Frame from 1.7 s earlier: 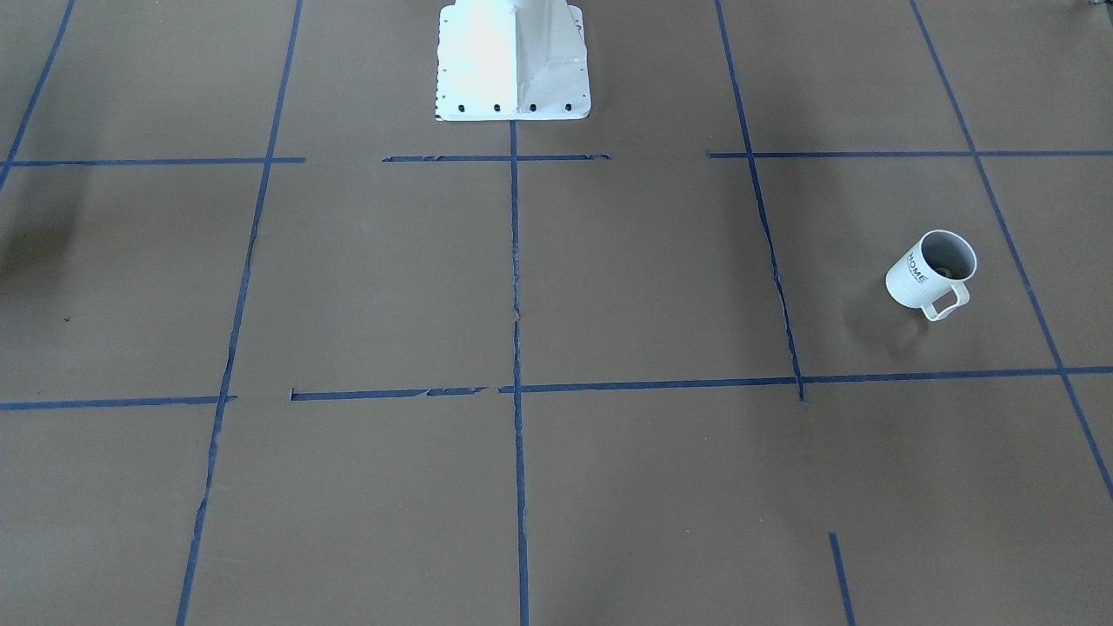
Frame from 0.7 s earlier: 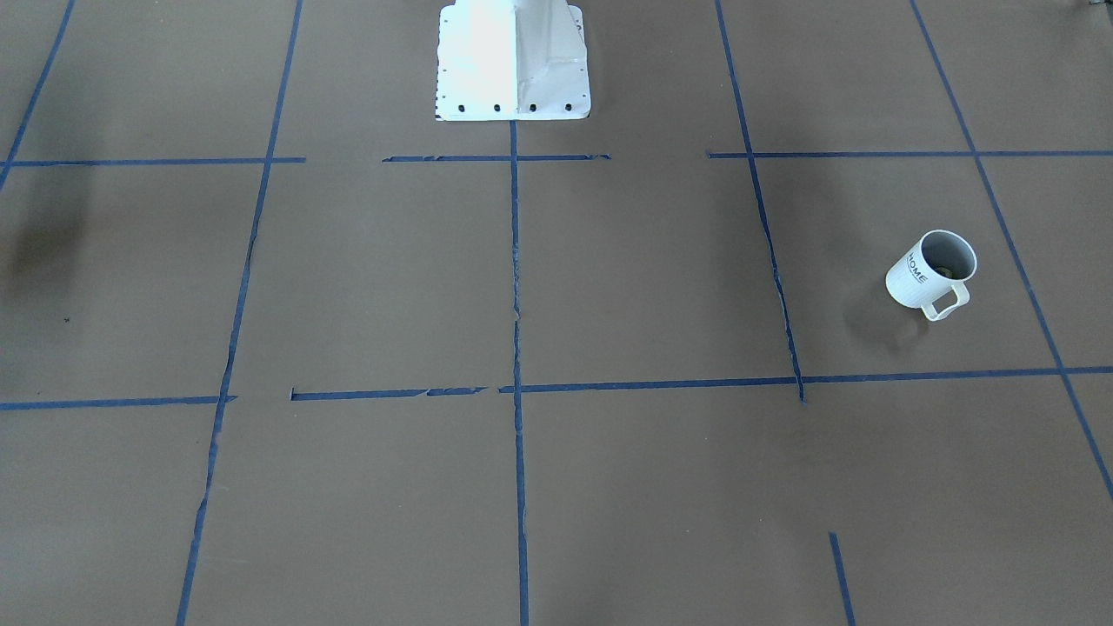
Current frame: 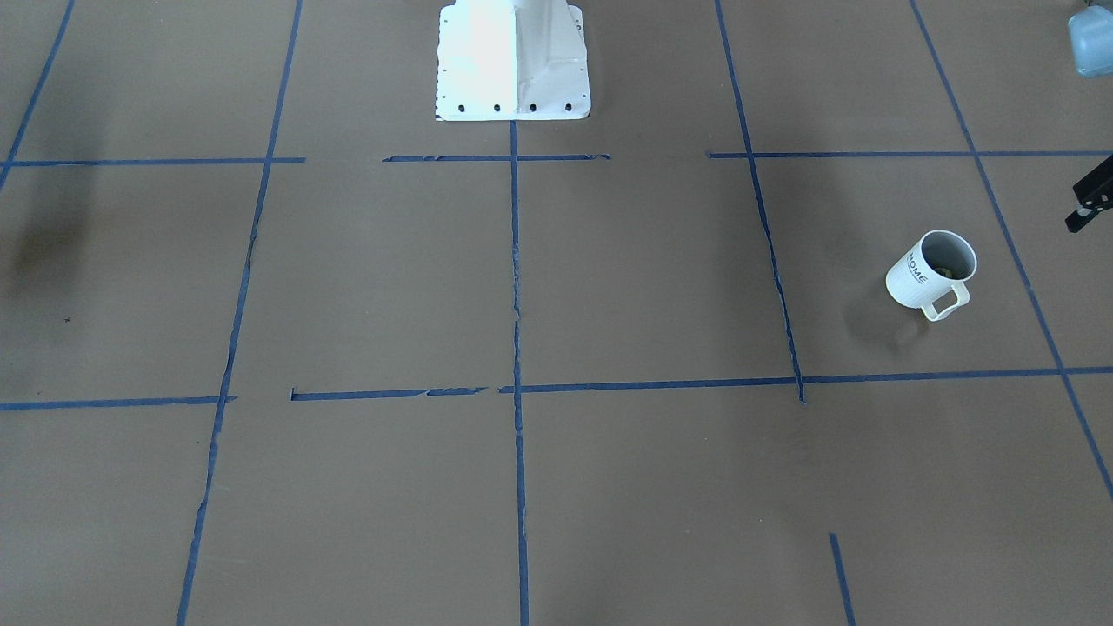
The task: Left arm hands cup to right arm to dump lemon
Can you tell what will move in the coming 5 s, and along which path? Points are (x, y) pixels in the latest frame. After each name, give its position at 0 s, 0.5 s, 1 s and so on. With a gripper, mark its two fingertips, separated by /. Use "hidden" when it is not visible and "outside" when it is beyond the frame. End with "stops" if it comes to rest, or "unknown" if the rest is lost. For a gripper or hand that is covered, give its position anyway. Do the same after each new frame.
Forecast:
white mug: (930, 273) (930, 273) (930, 273) (931, 274) (933, 275) (935, 276) (897, 280) (837, 287) (729, 274) (666, 252) (613, 229)
robot's left gripper: outside/(1068, 229) (1037, 243)/(982, 243) (996, 251)/(954, 255) (982, 254)/(952, 257) (965, 254)/(956, 254) (974, 258)/(972, 258) (956, 263)/(954, 263) (859, 261)/(857, 262) (762, 245)/(760, 246) (685, 222)/(683, 223) (632, 197)/(629, 198)
robot's right gripper: outside outside outside outside outside outside outside (252, 231)/(193, 291) (490, 190)/(440, 237) (564, 166)/(517, 209) (567, 170)/(522, 213)

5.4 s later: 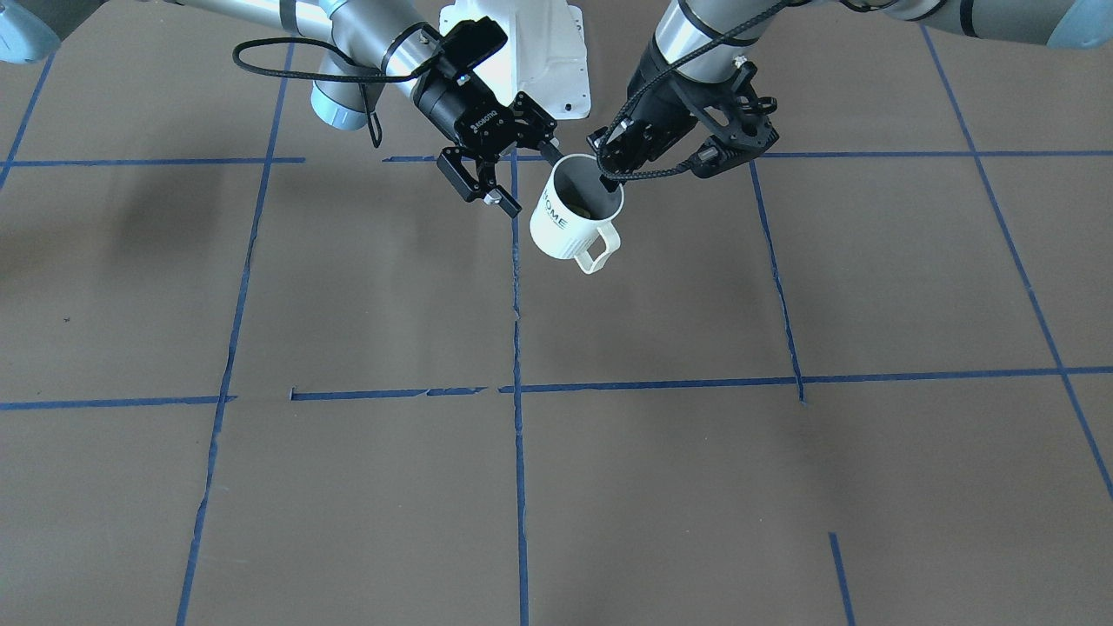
white mug: (576, 212) (563, 200) (556, 190) (551, 181) (547, 172) (546, 169) (490, 199) (402, 247) (289, 258) (163, 251) (54, 245)
robot's left gripper: (612, 186)/(609, 187) (596, 174)/(594, 175) (586, 161)/(584, 162) (582, 155)/(579, 155) (589, 144)/(567, 147) (643, 142)/(578, 143) (772, 204)/(705, 202) (944, 236)/(871, 227) (968, 239)/(895, 230) stops
robot's right gripper: (566, 172)/(522, 212) (565, 174)/(519, 213) (565, 174)/(519, 214) (565, 174)/(519, 214) (565, 177)/(525, 212) (565, 175)/(526, 210) (544, 190)/(492, 226) (467, 247)/(403, 279) (355, 305)/(281, 333) (241, 333)/(161, 362) (106, 242)/(36, 273)

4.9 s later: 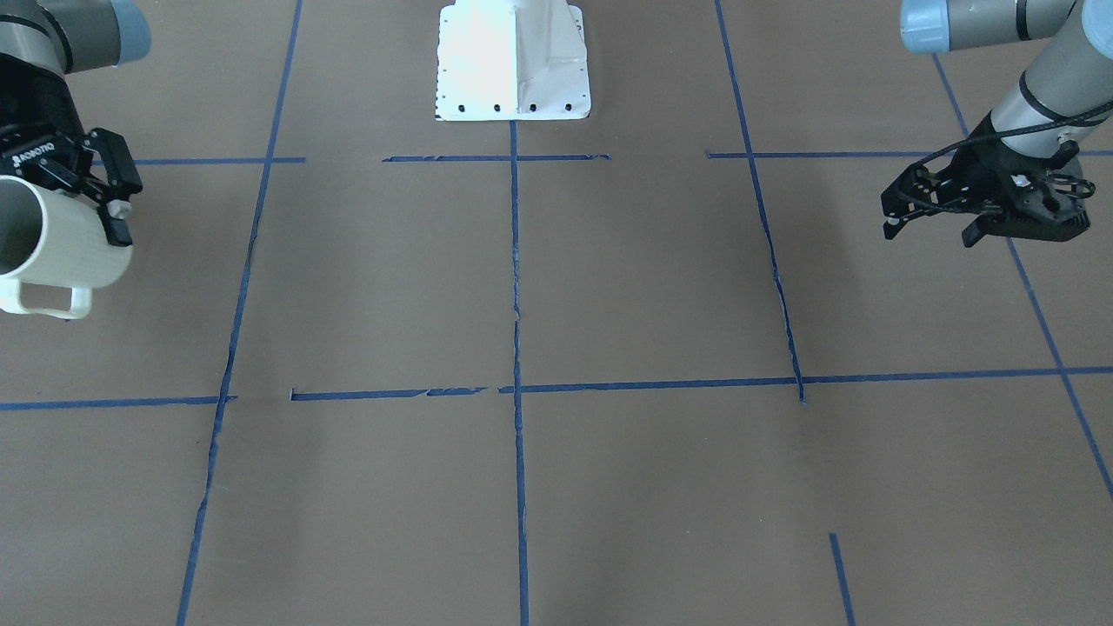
robot's left gripper: (961, 242)/(889, 234) (956, 241)/(883, 234) (948, 243)/(876, 235) (942, 254)/(870, 246) stops
robot's right gripper: (126, 257)/(53, 286) outside outside outside outside outside outside outside outside outside outside

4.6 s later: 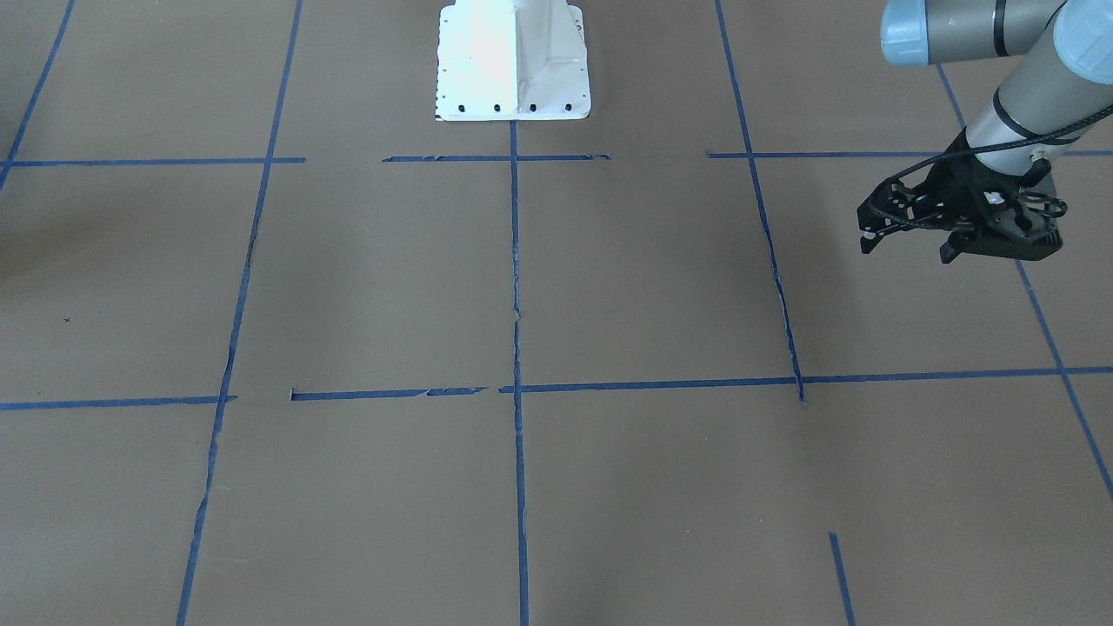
white mug: hidden hidden hidden hidden hidden hidden (372, 294) (409, 298) (481, 306) (540, 304) (564, 279)
robot's left gripper: (938, 258)/(865, 249) (939, 258)/(866, 249) (939, 257)/(866, 248) (939, 256)/(867, 247) (939, 256)/(867, 247) (931, 256)/(859, 247) (890, 262)/(819, 255) (805, 281)/(739, 282) (752, 274)/(688, 277) (694, 253)/(632, 257) (659, 241)/(598, 246)
robot's right gripper: outside outside outside outside outside (30, 255)/outside (312, 293)/(250, 334) (494, 306)/(431, 332) (542, 326)/(480, 343) (561, 316)/(505, 333) (588, 285)/(535, 300)

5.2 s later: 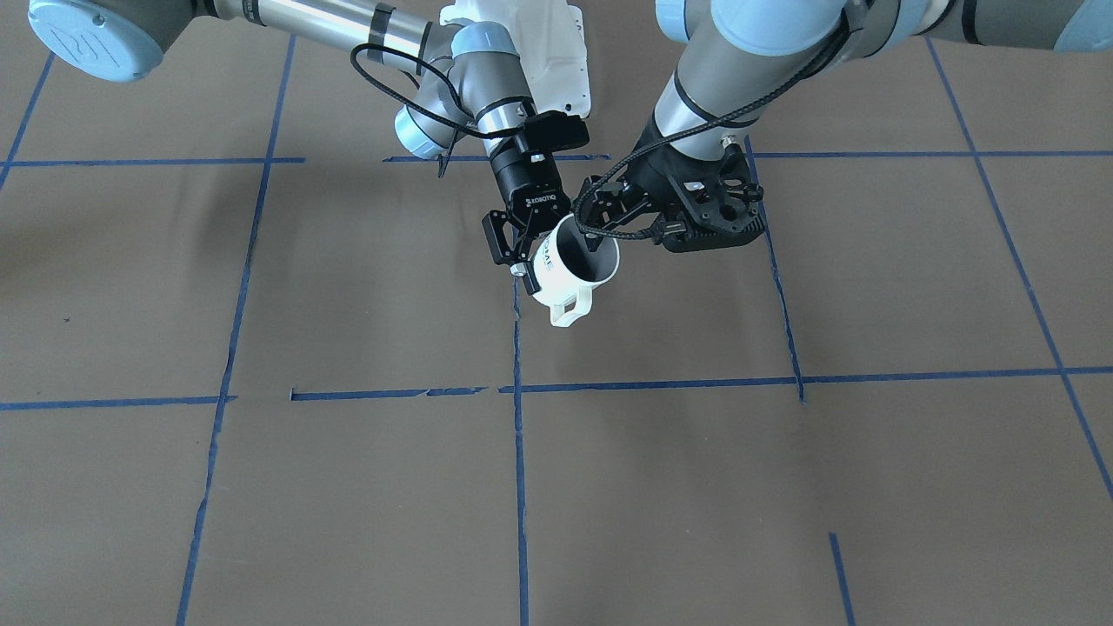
white mug: (574, 268) (575, 268) (575, 259) (574, 251) (574, 255) (582, 271) (615, 303) (675, 344) (745, 339) (874, 291) (926, 279)
robot's left gripper: (651, 240)/(592, 245) (630, 236)/(586, 241) (627, 240)/(591, 244) (627, 241)/(595, 245) (608, 242)/(605, 243) (619, 251)/(616, 252) (641, 292)/(638, 293) (709, 331)/(706, 331) (829, 316)/(826, 316) (943, 275)/(940, 275) (974, 257)/(971, 257)
robot's right gripper: (592, 279)/(538, 294) (595, 273)/(541, 289) (596, 262)/(543, 277) (596, 260)/(543, 275) (600, 256)/(540, 272) (599, 256)/(539, 273) (597, 256)/(537, 273) (613, 233)/(552, 253) (615, 244)/(552, 267) (536, 322)/(462, 350) (413, 349)/(329, 376)

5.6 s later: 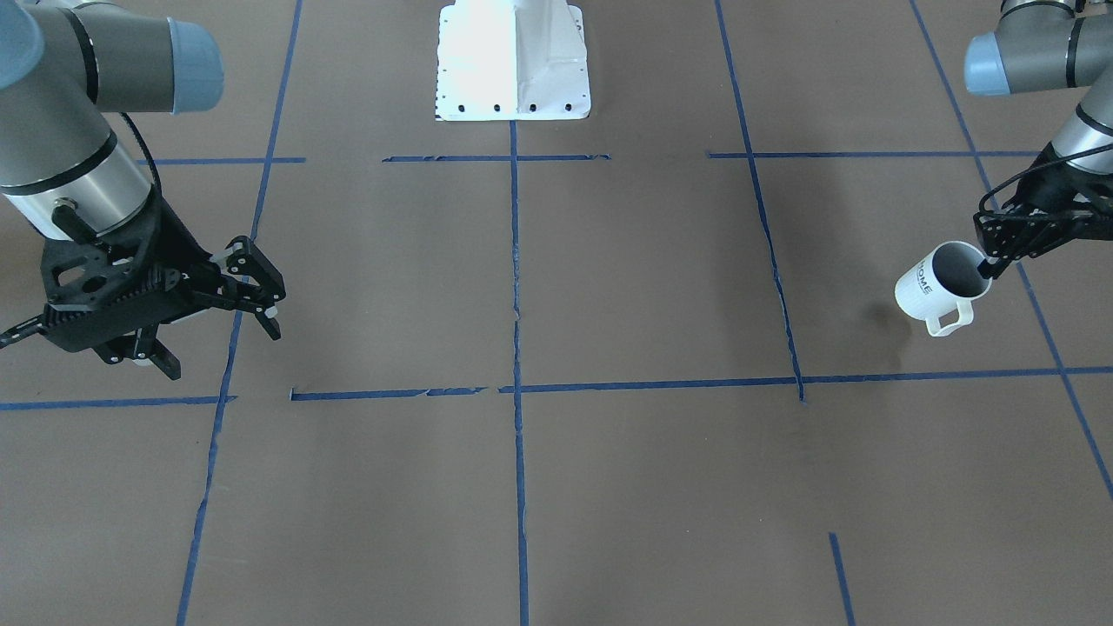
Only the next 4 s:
robot's left gripper: (988, 275)/(985, 275) (963, 277)/(959, 277) (1010, 273)/(971, 268) outside/(1110, 208) outside outside stops
robot's right gripper: (277, 335)/(187, 372) (262, 326)/(172, 364) (184, 336)/(91, 375) (9, 330)/outside outside outside outside stops

